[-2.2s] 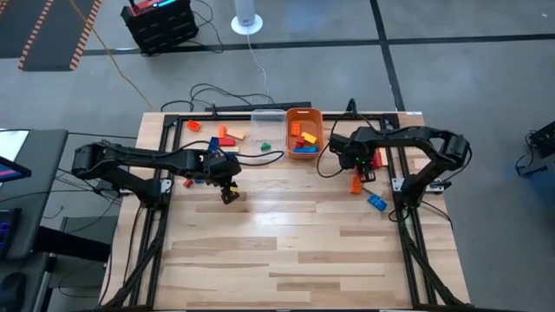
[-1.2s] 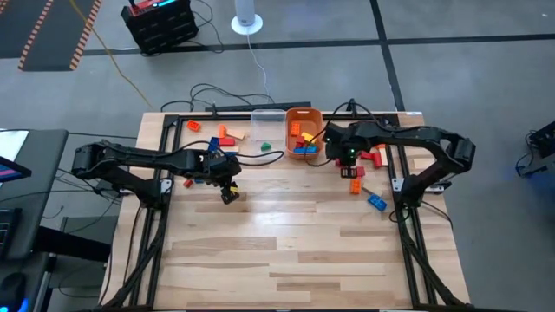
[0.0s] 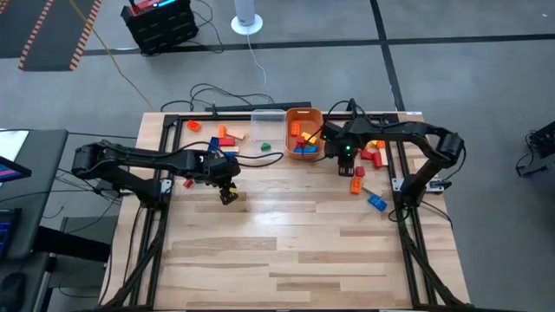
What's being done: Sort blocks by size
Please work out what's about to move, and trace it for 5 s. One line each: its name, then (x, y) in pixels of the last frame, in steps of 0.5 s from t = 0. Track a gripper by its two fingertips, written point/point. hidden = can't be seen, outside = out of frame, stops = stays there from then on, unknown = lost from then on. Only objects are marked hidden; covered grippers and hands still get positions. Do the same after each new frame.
red toy brick: (345, 153) (316, 133) (307, 127) (306, 127) (306, 127) (306, 127) (306, 127) (306, 127) (306, 127) hidden hidden
small red cube: (360, 172) (360, 172) (360, 172) hidden hidden hidden hidden hidden hidden (282, 138) (270, 143)
robot's left gripper: (231, 176)/(236, 187) (234, 175)/(239, 185) (230, 176)/(235, 187) (232, 176)/(237, 186) (231, 176)/(236, 187) (232, 179)/(235, 190) (233, 179)/(235, 190) (228, 181)/(230, 193) (230, 180)/(232, 192) (240, 170)/(243, 182) (227, 162)/(230, 174)
robot's right gripper: (344, 163)/(344, 156) (316, 133)/(320, 124) (323, 147)/(324, 140) (359, 180)/(361, 168) (359, 173)/(366, 164) (357, 171)/(366, 165) (353, 173)/(363, 168) (354, 174)/(362, 170) (341, 163)/(347, 159) (289, 144)/(293, 138) (268, 142)/(272, 133)

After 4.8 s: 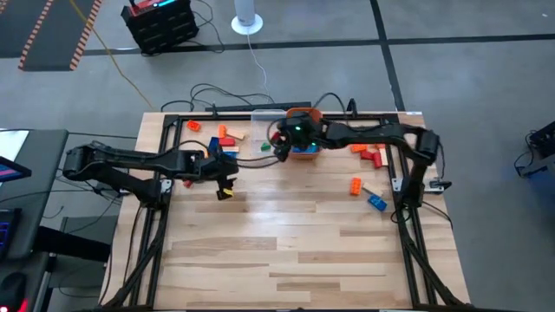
small red cube: (275, 138) (263, 151) (261, 153) (261, 153) (261, 153) (261, 153) (261, 153) (261, 153) hidden (261, 153) (261, 153)
blue square block: (229, 157) hidden (229, 157) (229, 157) hidden hidden hidden hidden hidden (261, 146) (259, 143)
robot's left gripper: (233, 165)/(236, 177) (227, 158)/(229, 170) (228, 151)/(231, 162) (231, 150)/(232, 161) (228, 153)/(230, 163) (227, 164)/(228, 175) (230, 164)/(230, 175) (231, 167)/(231, 177) (237, 164)/(238, 171) (263, 136)/(265, 144) (244, 123)/(247, 135)
robot's right gripper: (270, 141)/(275, 134) (272, 143)/(277, 133) (279, 181)/(281, 170) (278, 203)/(278, 190) (277, 203)/(277, 191) (278, 202)/(279, 190) (277, 201)/(278, 189) (279, 201)/(279, 189) (291, 199)/(293, 188) (285, 199)/(287, 187) (285, 199)/(286, 188)

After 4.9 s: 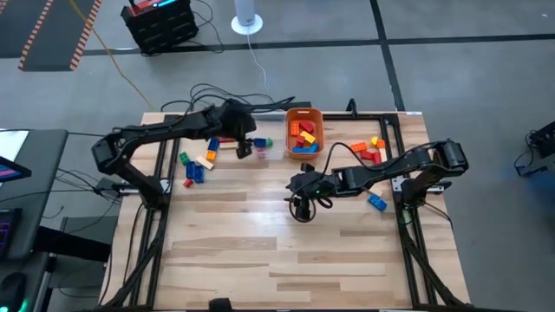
robot's left gripper: (252, 127)/(255, 139) (225, 121)/(229, 131) (228, 128)/(231, 138) (231, 132)/(232, 142) (232, 130)/(234, 139) (225, 131)/(228, 140) (223, 132)/(225, 140) (225, 139)/(226, 143) (225, 140)/(225, 142) (227, 137)/(230, 147) (224, 140)/(227, 150)

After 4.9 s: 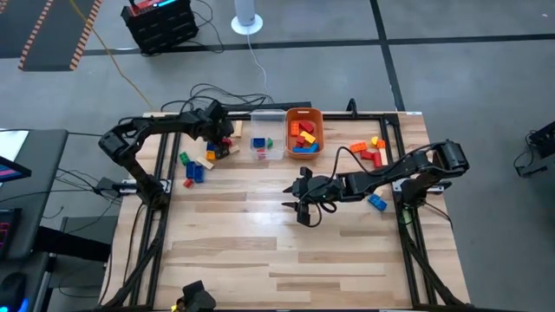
red rectangular block: (225, 142) (225, 142) (234, 137) (247, 131) (269, 129) (290, 128) (295, 128) stops
robot's left gripper: (224, 137)/(228, 148) (224, 141)/(226, 146) (234, 135)/(235, 141) (248, 128)/(248, 135) (276, 123)/(277, 131) (295, 125)/(296, 132) (299, 130)/(301, 140) (266, 156)/(266, 168) (222, 164)/(224, 175) (206, 148)/(213, 156) (204, 151)/(211, 157)
robot's right gripper: (282, 205)/(283, 192) (282, 205)/(283, 192) (284, 202)/(286, 190) (293, 190)/(296, 179) (315, 162)/(322, 151) (314, 164)/(321, 153) (314, 165)/(321, 155) (312, 180)/(318, 168) (306, 177)/(311, 166) (300, 183)/(305, 171) (297, 183)/(302, 171)

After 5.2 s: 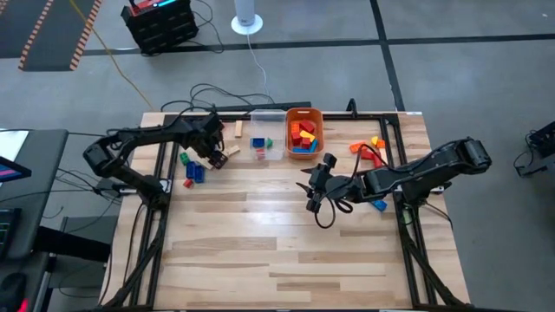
robot's left gripper: (212, 155)/(219, 161) (222, 162)/(227, 170) (221, 156)/(226, 163) (225, 163)/(227, 166) (238, 150)/(240, 154) (256, 137)/(259, 141) (246, 128)/(251, 137) (229, 139)/(235, 147) (235, 144)/(241, 152) (235, 148)/(240, 154) (235, 156)/(237, 160)

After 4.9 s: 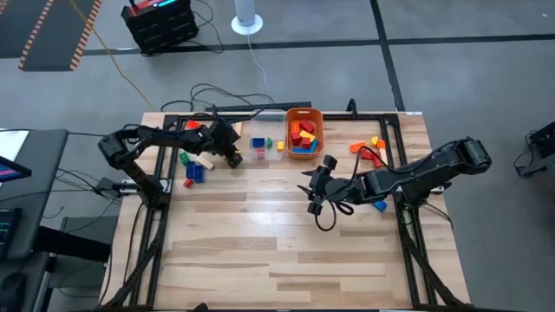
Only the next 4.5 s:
robot's left gripper: (235, 155)/(237, 158) (243, 164)/(244, 168) (280, 146)/(281, 150) (309, 131)/(311, 135) (307, 136)/(309, 149) (279, 168)/(280, 181) (269, 185)/(268, 199) (268, 182)/(268, 197) (263, 185)/(263, 199) (261, 186)/(260, 200)
robot's right gripper: (298, 185)/(302, 173) (298, 183)/(303, 171) (305, 174)/(310, 162) (326, 168)/(333, 158) (337, 174)/(346, 165) (349, 190)/(356, 181) (358, 194)/(365, 184) (356, 191)/(363, 182) (343, 194)/(352, 186) (323, 202)/(330, 192)

